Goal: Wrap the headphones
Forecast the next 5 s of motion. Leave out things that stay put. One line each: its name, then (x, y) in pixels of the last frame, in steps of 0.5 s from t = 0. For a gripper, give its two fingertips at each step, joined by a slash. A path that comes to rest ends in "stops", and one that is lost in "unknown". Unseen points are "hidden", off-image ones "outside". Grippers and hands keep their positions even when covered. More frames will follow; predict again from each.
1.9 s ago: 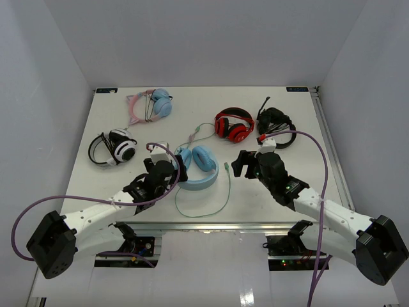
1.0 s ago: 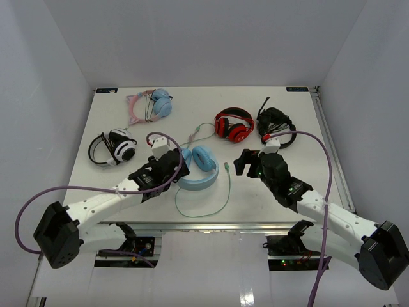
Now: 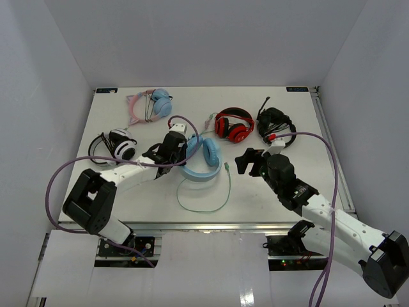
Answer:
light blue headphones with green cable: (201, 157) (201, 153) (200, 153) (194, 151) (194, 151) (194, 151) (195, 151) (196, 152) (200, 155) (191, 150) (186, 141)
robot's left gripper: (178, 155)/(184, 156) (178, 149)/(185, 150) (175, 150)/(185, 152) (162, 146)/(178, 146) (163, 144)/(178, 137) (174, 165)/(187, 155) (175, 172)/(187, 160) (181, 173)/(191, 163) (181, 173)/(183, 172) (163, 163)/(165, 162) (160, 147)/(162, 146)
robot's right gripper: (236, 159)/(254, 158) (237, 158)/(255, 157) (238, 158)/(256, 157) (238, 157)/(257, 156) (238, 157)/(257, 156) (239, 157)/(257, 156) (240, 156)/(258, 155) (240, 156)/(258, 155) (240, 156)/(258, 155) (234, 163)/(252, 159) (225, 178)/(236, 163)

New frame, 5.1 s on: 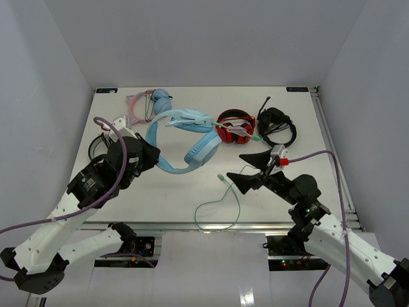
light blue headphones with green cable: (186, 139) (187, 147) (190, 156) (196, 170) (197, 175) (197, 175) (195, 174) (194, 172) (188, 167) (180, 159) (175, 149)
robot's left gripper: (156, 150)/(158, 149) (152, 153)/(154, 153) (155, 158)/(157, 158) (165, 169)/(167, 169) (167, 169)/(169, 170) (168, 169)/(170, 169) (166, 167)/(169, 168) (164, 167)/(167, 168) (153, 159)/(156, 159) (146, 158)/(148, 158) (142, 154)/(144, 153)
robot's right gripper: (227, 172)/(239, 156) (225, 183)/(234, 166) (228, 164)/(241, 148) (206, 162)/(211, 146) (200, 171)/(200, 155) (199, 161)/(202, 147) (200, 151)/(203, 145) (205, 150)/(212, 139) (218, 179)/(225, 155) (219, 191)/(223, 168) (217, 187)/(221, 171)

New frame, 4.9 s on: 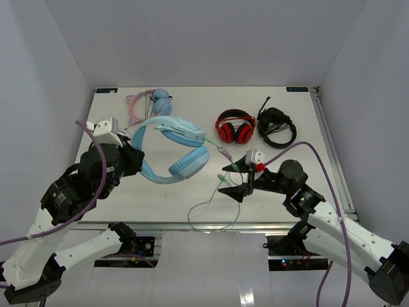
light blue headphones with green cable: (174, 148) (175, 152) (176, 155) (176, 159) (178, 157) (178, 157) (203, 188) (204, 193) (196, 188) (189, 177) (182, 162)
robot's left gripper: (140, 152)/(143, 152) (147, 158)/(149, 157) (152, 161)/(154, 161) (157, 163)/(158, 162) (161, 162)/(163, 161) (164, 162)/(166, 161) (191, 183)/(192, 184) (184, 183)/(186, 184) (166, 178)/(168, 179) (155, 170)/(158, 170) (147, 165)/(149, 165)
robot's right gripper: (218, 189)/(222, 169) (217, 183)/(220, 169) (217, 179)/(219, 170) (214, 184)/(216, 172) (205, 185)/(208, 168) (202, 176)/(202, 175) (194, 159)/(194, 159) (194, 132)/(194, 132) (212, 138)/(212, 138) (205, 150)/(205, 150) (195, 162)/(195, 162)

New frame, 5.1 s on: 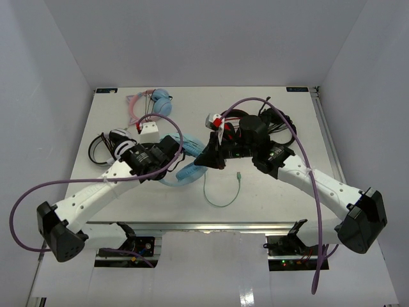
light blue headphones with green cable: (181, 159) (179, 153) (176, 146) (177, 141) (180, 145) (184, 150) (190, 153) (193, 154) (193, 143) (194, 136) (196, 132)
robot's left gripper: (147, 163)/(150, 163) (147, 162)/(150, 161) (142, 159)/(145, 158) (144, 156)/(147, 154) (149, 159)/(152, 158) (158, 164)/(160, 162) (170, 168)/(171, 167) (170, 168)/(172, 167) (165, 153)/(167, 151) (166, 145)/(168, 144) (167, 146)/(169, 145)
robot's right gripper: (193, 163)/(193, 163) (189, 172)/(189, 171) (188, 186)/(187, 184) (192, 195)/(192, 195) (190, 184)/(190, 184) (190, 170)/(191, 169) (196, 154)/(197, 153) (198, 159)/(201, 157) (194, 183)/(202, 166) (197, 204)/(200, 183) (186, 194)/(189, 173)

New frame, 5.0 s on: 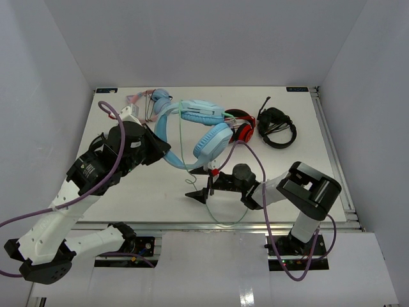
light blue headphones with green cable: (196, 132) (197, 130) (190, 125) (170, 108) (161, 112) (170, 131) (200, 177) (200, 172) (199, 167) (195, 159) (197, 146)
robot's left gripper: (167, 146)/(169, 145) (170, 144)/(172, 142) (161, 140)/(164, 139) (134, 123)/(137, 122) (121, 127)/(124, 126) (146, 146)/(148, 145) (171, 172)/(173, 173) (172, 169)/(174, 169) (166, 159)/(168, 160) (159, 151)/(162, 151) (162, 147)/(164, 147)
robot's right gripper: (185, 193)/(189, 172) (179, 193)/(182, 175) (184, 190)/(184, 190) (193, 185)/(193, 185) (197, 183)/(197, 183) (199, 179)/(199, 179) (212, 135)/(213, 135) (209, 120)/(209, 120) (214, 126)/(214, 126) (212, 154)/(212, 154) (204, 165)/(204, 165)

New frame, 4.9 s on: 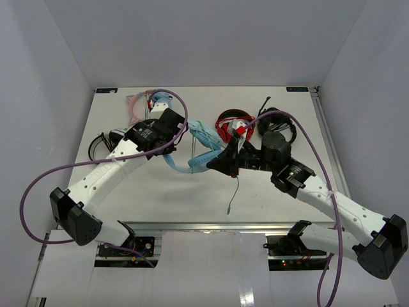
light blue headphones with green cable: (197, 147) (190, 139) (189, 134) (189, 134) (190, 137) (187, 138) (189, 139) (189, 141) (193, 147) (207, 163) (212, 169)
robot's left gripper: (161, 147)/(163, 146) (162, 148)/(164, 147) (159, 145)/(161, 144) (159, 147)/(161, 146) (165, 155)/(167, 154) (166, 157)/(168, 156) (167, 158)/(169, 157) (168, 159)/(170, 158) (172, 165)/(174, 164) (183, 169)/(185, 169) (191, 170)/(192, 171)
robot's right gripper: (206, 165)/(206, 165) (189, 178)/(189, 176) (190, 185)/(190, 185) (194, 175)/(194, 175) (200, 161)/(200, 161) (198, 155)/(198, 155) (196, 157)/(197, 156) (197, 164)/(198, 164) (202, 165)/(202, 165) (214, 166)/(214, 166) (219, 165)/(219, 165)

